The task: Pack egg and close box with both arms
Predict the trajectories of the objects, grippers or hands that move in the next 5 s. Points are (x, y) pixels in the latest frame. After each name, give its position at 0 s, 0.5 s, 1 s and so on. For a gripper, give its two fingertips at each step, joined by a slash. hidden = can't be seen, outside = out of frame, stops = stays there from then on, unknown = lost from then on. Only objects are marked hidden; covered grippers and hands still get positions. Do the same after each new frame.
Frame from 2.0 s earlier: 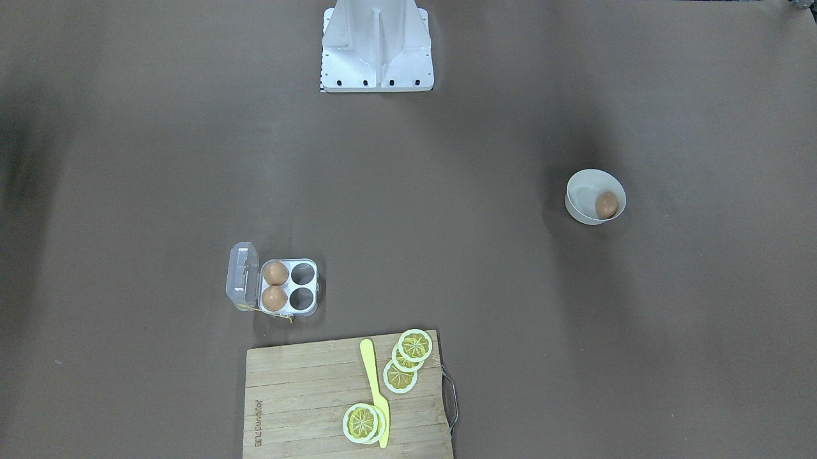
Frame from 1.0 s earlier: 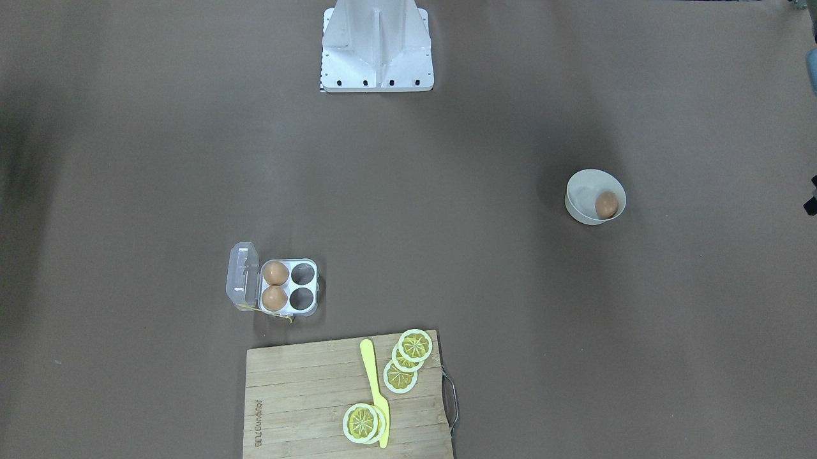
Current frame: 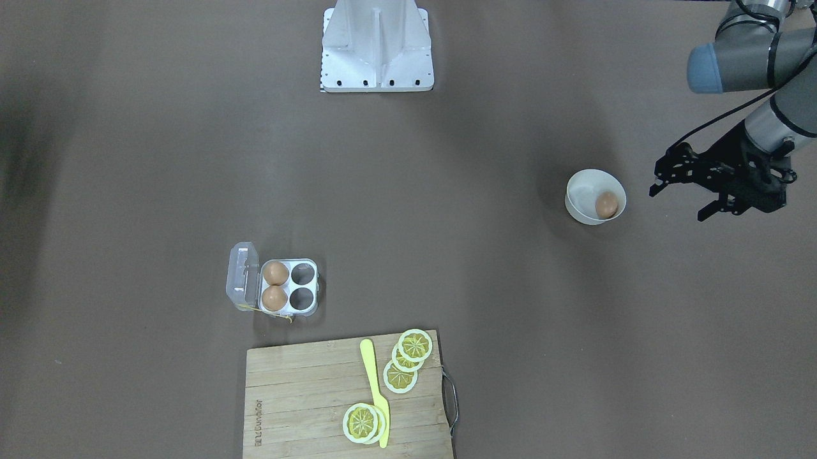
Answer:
robot's left gripper: (697, 218)/(652, 195) (656, 212)/(618, 192) (634, 211)/(598, 194) (626, 210)/(591, 194) (620, 209)/(585, 193) (618, 208)/(583, 193) (616, 208)/(582, 193) (616, 210)/(582, 195) (613, 210)/(582, 197) (608, 210)/(582, 199) (602, 207)/(580, 198)

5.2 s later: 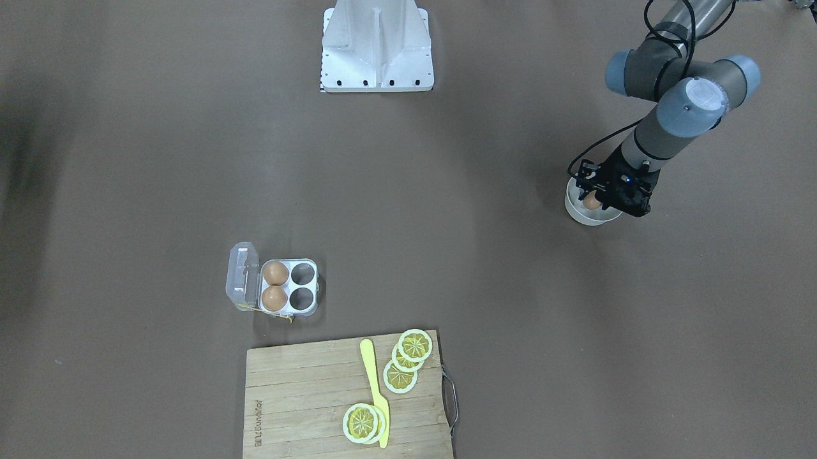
brown egg: (592, 200) (589, 197) (585, 194) (558, 197) (511, 204) (481, 209) hidden hidden hidden (309, 255) (299, 254)
robot's left gripper: (601, 207)/(580, 198) (599, 205)/(579, 197) (595, 201)/(576, 192) (569, 205)/(548, 196) (525, 208)/(502, 198) (471, 221)/(448, 209) (414, 243)/(392, 228) (365, 259)/(344, 242) (332, 272)/(312, 254) (321, 266)/(304, 249) (318, 265)/(302, 248)

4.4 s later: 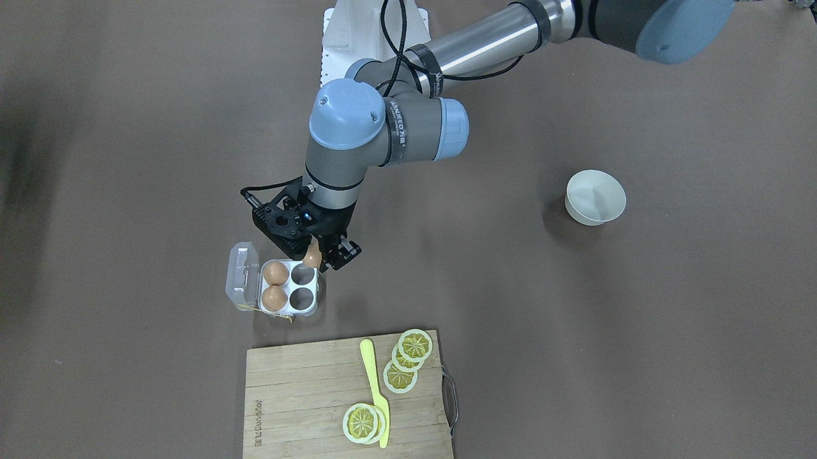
brown egg: (311, 255) (301, 255) (291, 254) (281, 254) (284, 260) (288, 267) (292, 269) (297, 270) stops
robot's left gripper: (323, 269)/(305, 251) (319, 264)/(303, 247) (306, 261)/(291, 244) (292, 266)/(277, 250) (299, 278)/(284, 262) (300, 280)/(285, 264) (296, 281)/(280, 263) (303, 285)/(274, 255) (351, 285)/(315, 254) (463, 275)/(416, 244) (611, 243)/(557, 217)

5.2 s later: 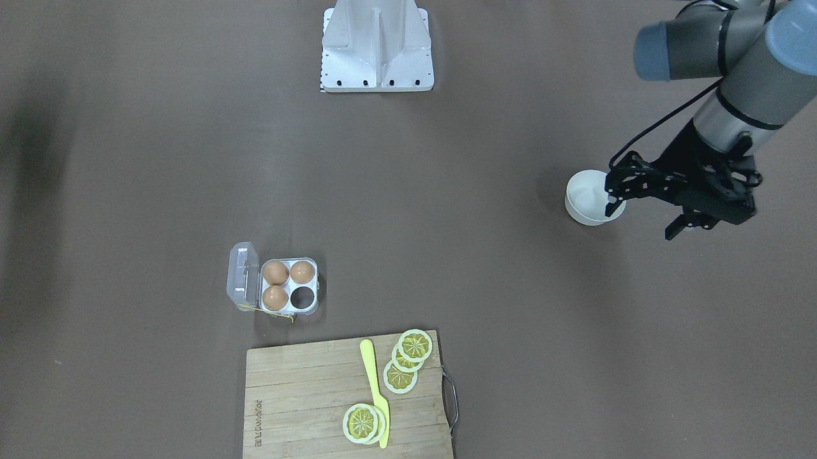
robot's left gripper: (658, 236)/(603, 214) (744, 221)/(692, 204) outside/(768, 193) outside/(782, 187) outside/(783, 183) outside/(783, 181) outside/(782, 180) outside/(782, 179) outside/(781, 177) outside/(781, 176) outside/(781, 169)
robot's right gripper: outside outside outside outside (74, 216)/(20, 230) (134, 233)/(81, 252) (156, 250)/(107, 270) (174, 263)/(160, 268) (183, 269)/(183, 269) (204, 271)/(204, 271) (231, 281)/(231, 281)

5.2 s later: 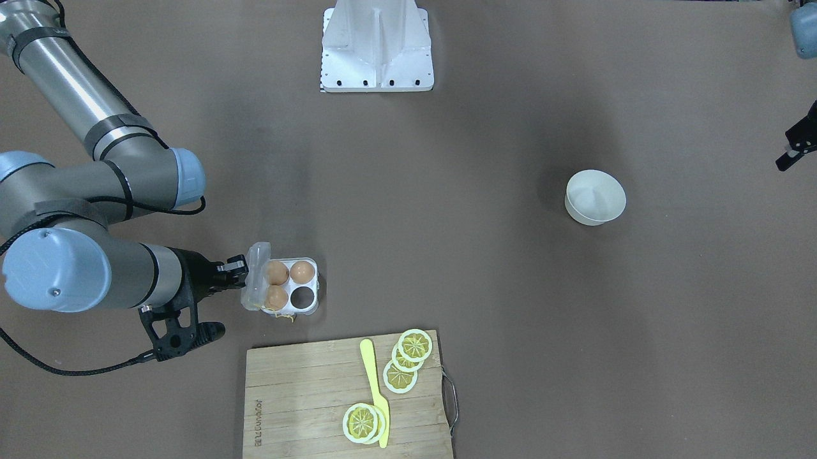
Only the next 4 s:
robot's left gripper: outside/(781, 169) outside/(782, 168) outside/(782, 168) outside/(782, 170) outside/(784, 171) outside/(785, 174) outside/(790, 183) outside outside
robot's right gripper: (243, 282)/(243, 282) (271, 286)/(271, 286) (200, 312)/(188, 316) (42, 306)/outside outside outside outside outside outside

